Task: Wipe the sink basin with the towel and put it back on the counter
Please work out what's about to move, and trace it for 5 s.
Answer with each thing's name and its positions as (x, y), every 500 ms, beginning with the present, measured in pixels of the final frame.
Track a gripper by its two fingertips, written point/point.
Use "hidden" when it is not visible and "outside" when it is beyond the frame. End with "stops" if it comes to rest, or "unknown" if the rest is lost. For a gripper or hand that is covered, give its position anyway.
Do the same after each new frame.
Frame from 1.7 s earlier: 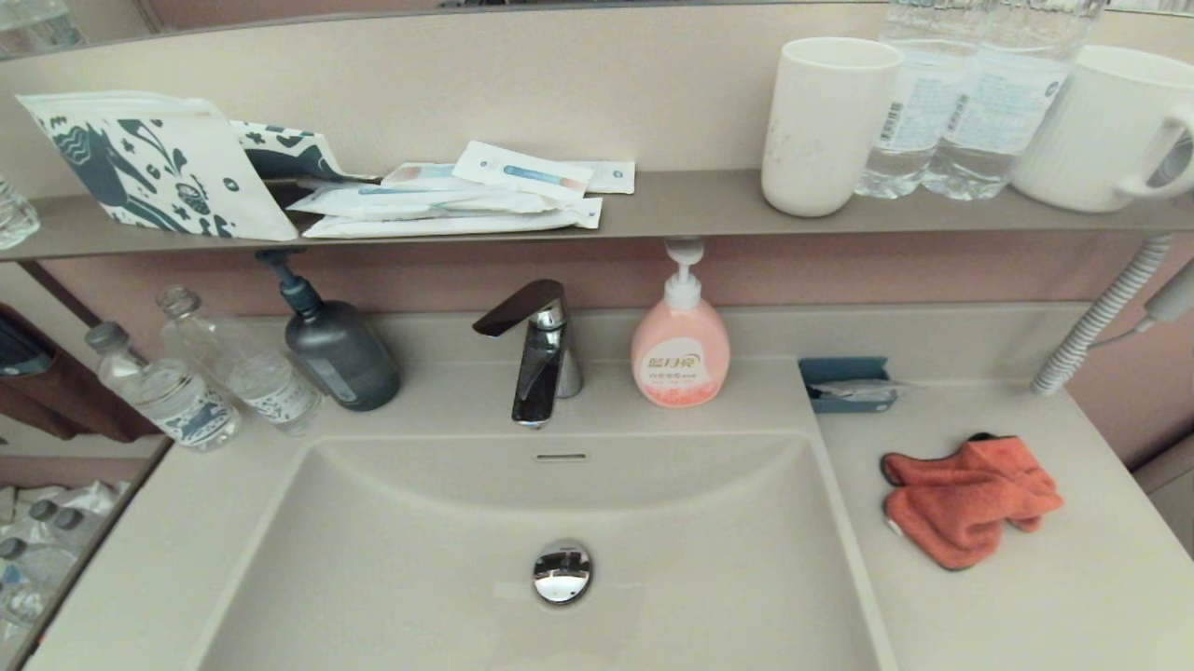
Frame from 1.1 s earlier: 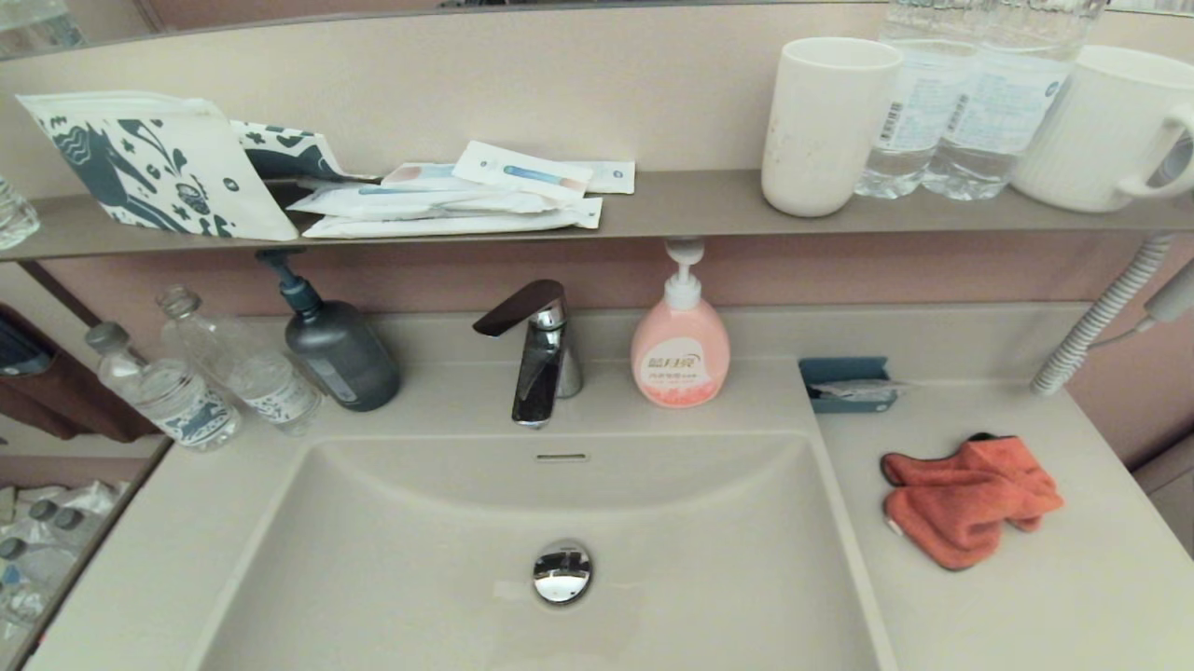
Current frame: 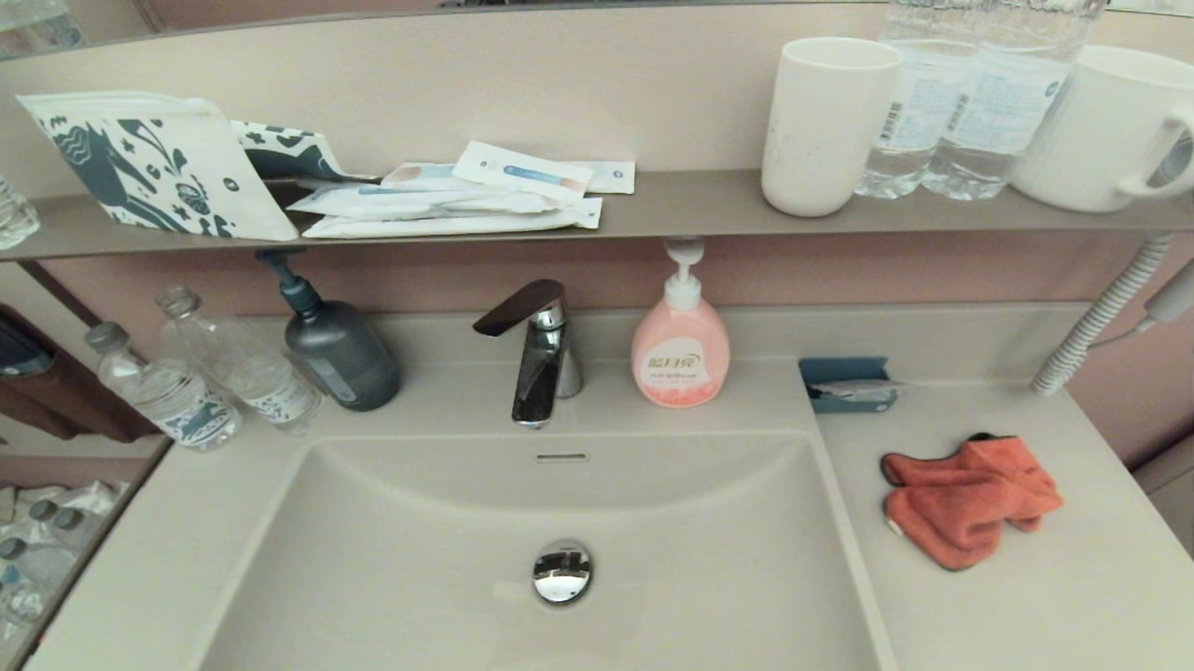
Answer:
robot's left gripper: outside outside outside outside (73, 641)/(75, 641) (191, 459)/(194, 460) (317, 423)/(319, 424) (434, 396)/(436, 396) (481, 366)/(482, 367) (489, 341)/(491, 341) (489, 314)/(491, 314)

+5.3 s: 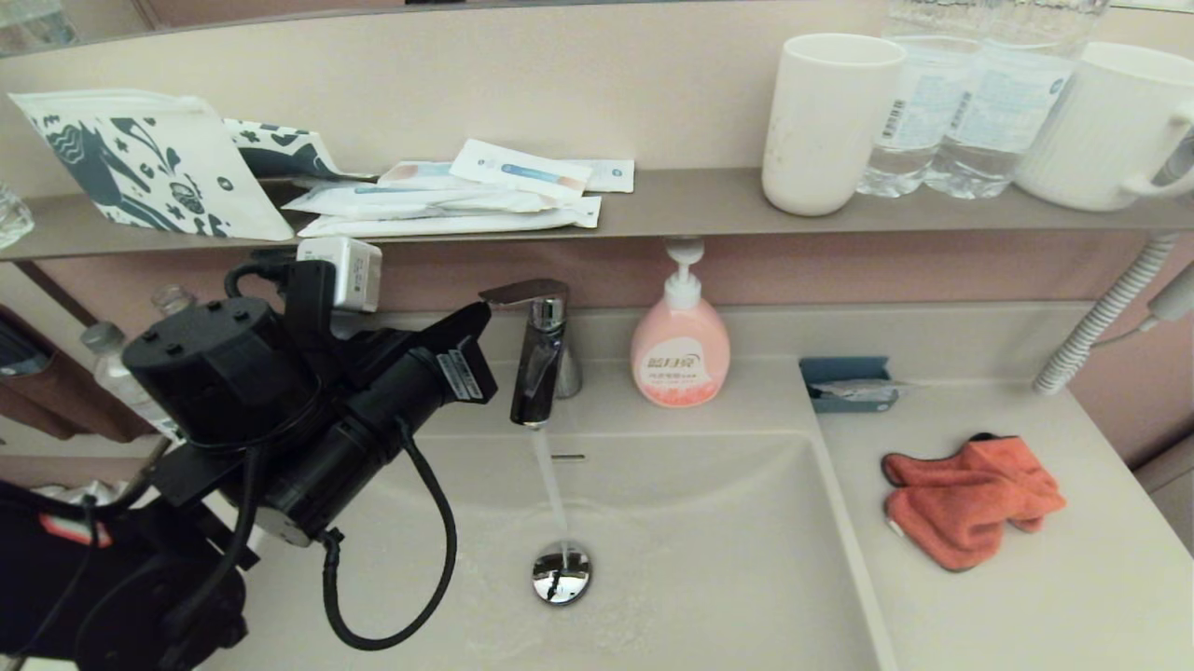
robot's left gripper: (485, 309)/(487, 309) (475, 297)/(477, 297) (488, 277)/(489, 277) (498, 280)/(499, 280) (504, 317)/(506, 317) (423, 329)/(425, 329) (279, 386)/(282, 386) outside outside outside outside

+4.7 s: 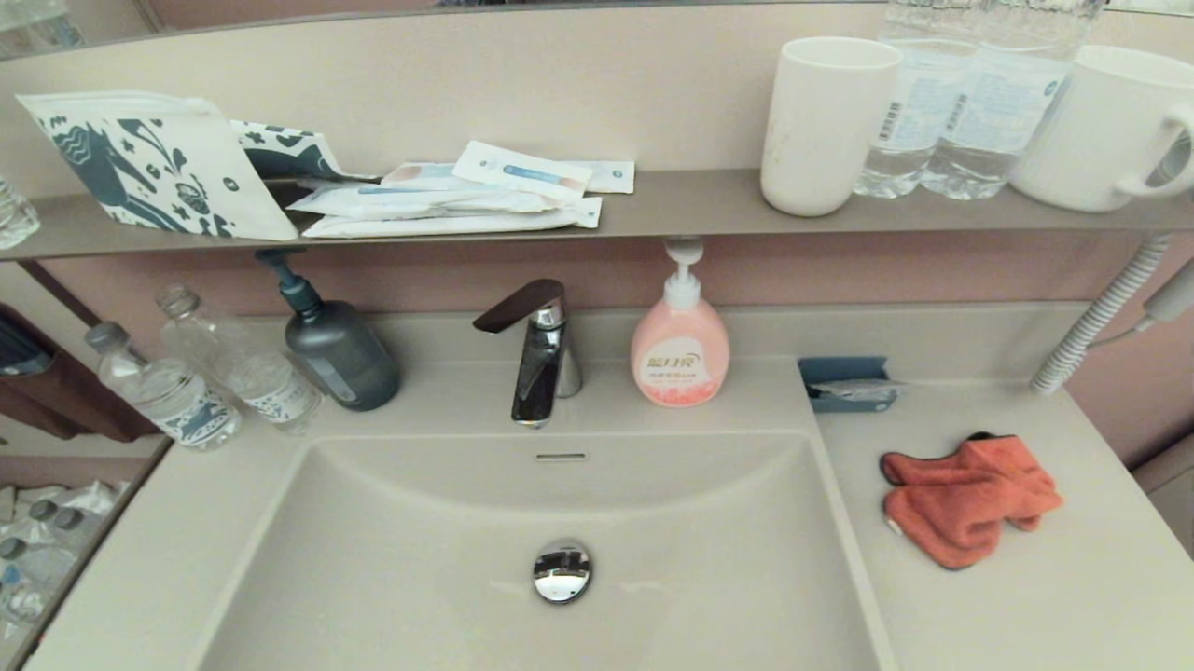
orange towel: (968, 498) (968, 498) (968, 498) (968, 498) (968, 498) (963, 499) (966, 504) (934, 506) (799, 468) (679, 535) hidden
robot's right gripper: outside outside (1186, 502)/outside (1017, 495)/(1089, 481) (964, 496)/(1037, 462) (958, 499)/(1015, 460) (986, 483)/(989, 482) (961, 481)/(963, 480) (832, 435)/(835, 434) (676, 514)/(680, 513) (618, 638)/(622, 638)

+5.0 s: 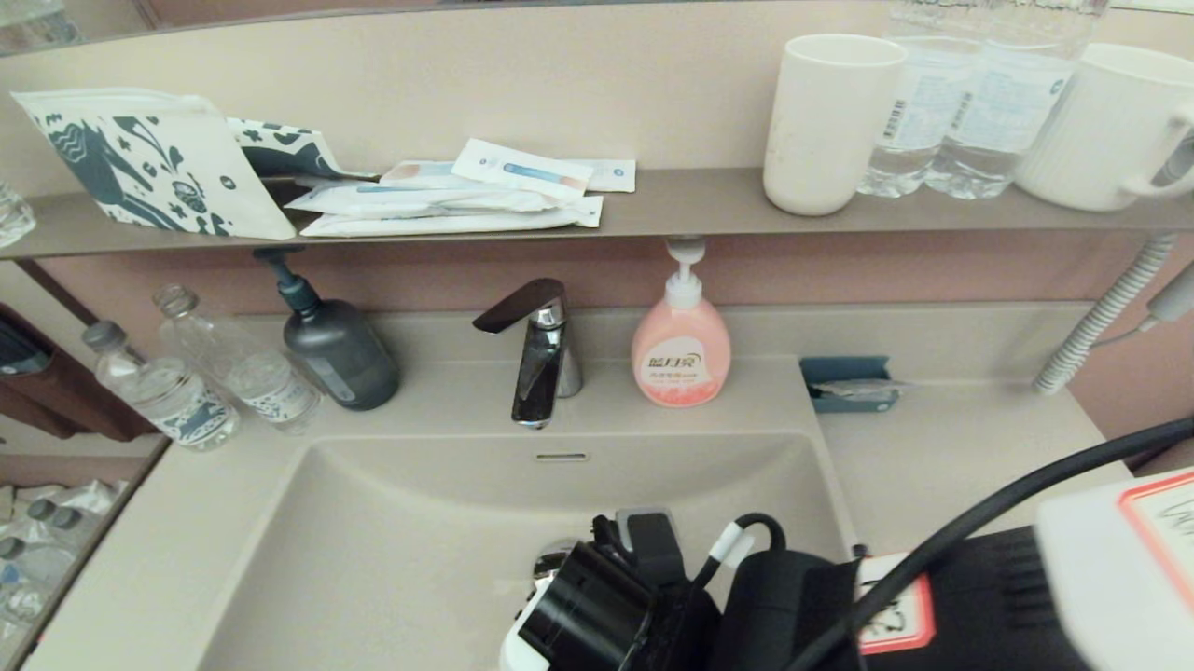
orange towel: hidden (609, 624) (616, 621) (596, 625) (575, 629) (561, 632) (544, 628) (530, 621) hidden (503, 587) (523, 557)
robot's right gripper: (618, 638)/(622, 638) (609, 641)/(612, 641) (635, 648)/(638, 648) (608, 647)/(611, 647) (611, 631)/(614, 631) (568, 623)/(571, 623) (547, 609)/(551, 608) (502, 586)/(506, 586) (452, 595)/(456, 595) (486, 531)/(489, 530) (535, 504)/(538, 504)

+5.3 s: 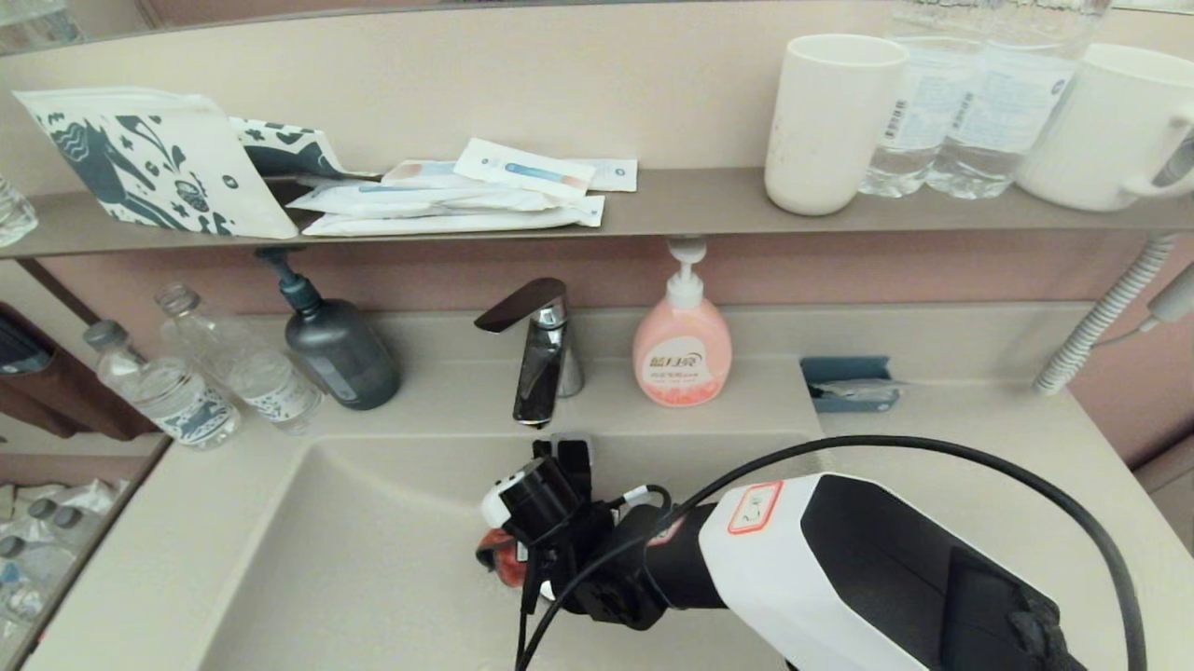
orange towel: (537, 544) (580, 544) (610, 561) (619, 593) (628, 626) (583, 630) (531, 630) (506, 618) (491, 602) (479, 586) (500, 566)
robot's right gripper: (561, 497)/(564, 497) (600, 497)/(602, 497) (631, 512)/(634, 511) (677, 615)/(680, 614) (640, 666)/(643, 666) (566, 666)/(570, 665) (516, 650)/(520, 650) (474, 615)/(478, 615) (457, 575)/(461, 575) (473, 537)/(476, 537) (504, 515)/(507, 515)

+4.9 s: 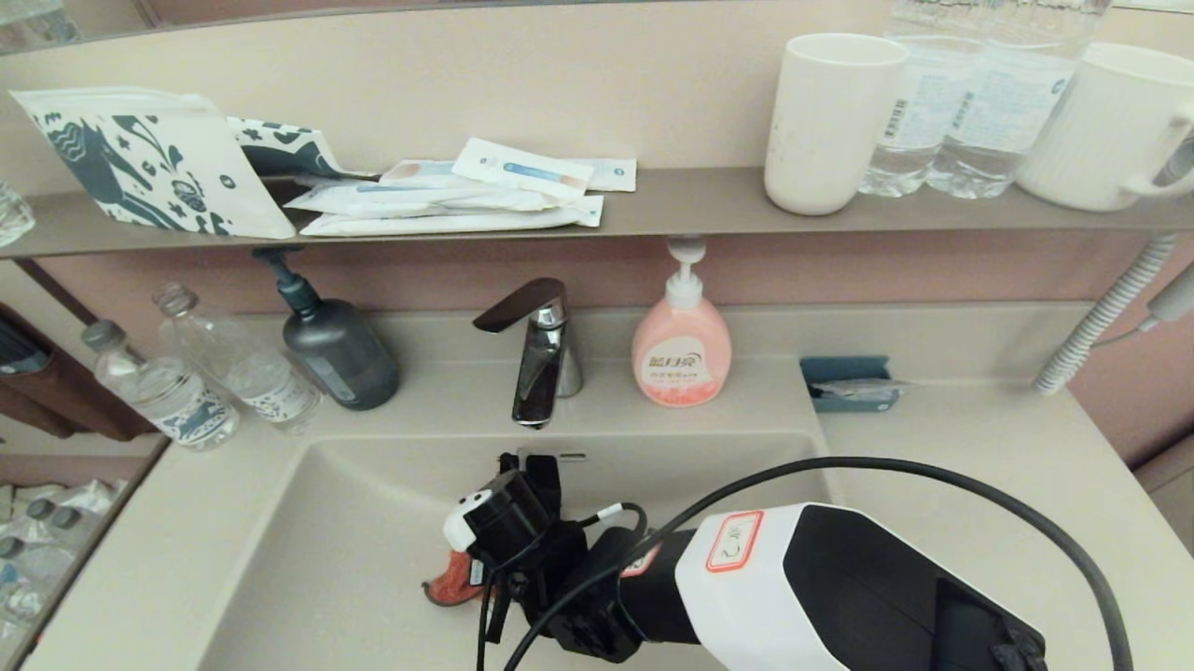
orange towel: (494, 570) (517, 554) (545, 537) (593, 537) (632, 546) (632, 587) (651, 617) (697, 633) (743, 648) (765, 623) (778, 584)
robot's right gripper: (498, 523)/(501, 523) (530, 503)/(532, 503) (575, 489)/(577, 489) (616, 486)/(619, 486) (649, 496)/(652, 496) (653, 569)/(657, 568) (666, 600)/(670, 600) (725, 603)/(729, 602) (763, 635)/(767, 633) (817, 629)/(821, 628) (831, 569)/(835, 569)

